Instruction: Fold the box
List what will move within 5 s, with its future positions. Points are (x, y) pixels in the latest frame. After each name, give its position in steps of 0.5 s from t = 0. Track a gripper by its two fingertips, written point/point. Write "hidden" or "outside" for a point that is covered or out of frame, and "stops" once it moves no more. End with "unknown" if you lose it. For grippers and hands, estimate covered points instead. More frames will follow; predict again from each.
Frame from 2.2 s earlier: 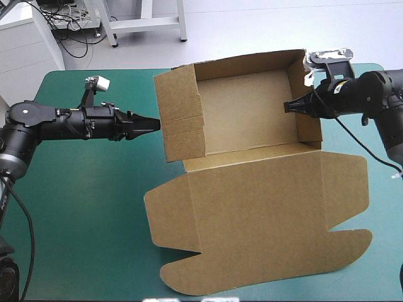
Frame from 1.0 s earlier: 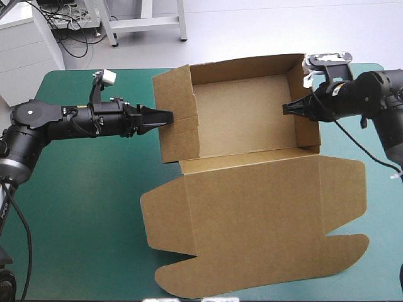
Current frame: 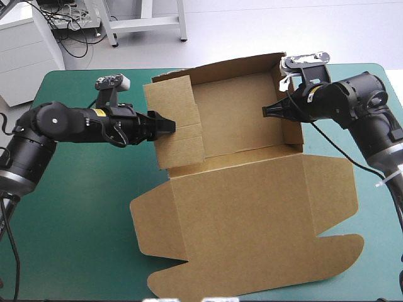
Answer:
brown cardboard box: (242, 178) (239, 177) (233, 177) (225, 184) (227, 197) (227, 201) stops
left gripper: (175, 126)/(167, 130) (177, 129)/(166, 131) (168, 126)/(161, 127) (167, 126)/(161, 126) (179, 131)/(174, 131) (180, 136)/(175, 136) (177, 130)/(168, 129) (174, 123)/(161, 122) (170, 121)/(153, 118) (140, 179)/(124, 167) (110, 237)/(96, 215)
right gripper: (285, 117)/(292, 116) (285, 117)/(291, 117) (284, 119)/(290, 119) (280, 127)/(286, 127) (277, 136)/(282, 136) (272, 143)/(278, 143) (275, 134)/(283, 134) (278, 125)/(287, 126) (280, 118)/(292, 118) (274, 127)/(292, 127) (268, 137)/(292, 137)

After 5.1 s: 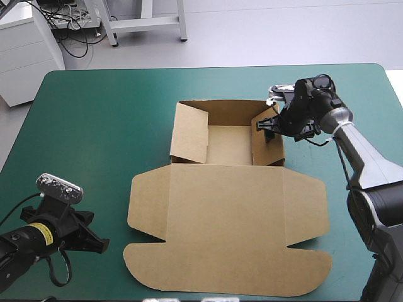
brown cardboard box: (227, 201) (227, 200) (245, 184) (331, 150) (361, 156) (361, 163) (359, 162) stops
left gripper: (106, 245)/(92, 221) (108, 250)/(93, 226) (109, 250)/(94, 226) (109, 249)/(94, 224) (109, 248)/(94, 223) (107, 247)/(92, 222) (105, 246)/(89, 221) (103, 245)/(86, 220) (107, 247)/(91, 223) (98, 240)/(87, 225) (88, 232)/(83, 227)
right gripper: (268, 138)/(292, 138) (273, 143)/(282, 143) (285, 123)/(290, 123) outside outside outside outside (395, 95)/(402, 98) (331, 143)/(347, 144) (336, 174)/(347, 174) (341, 206)/(347, 204)

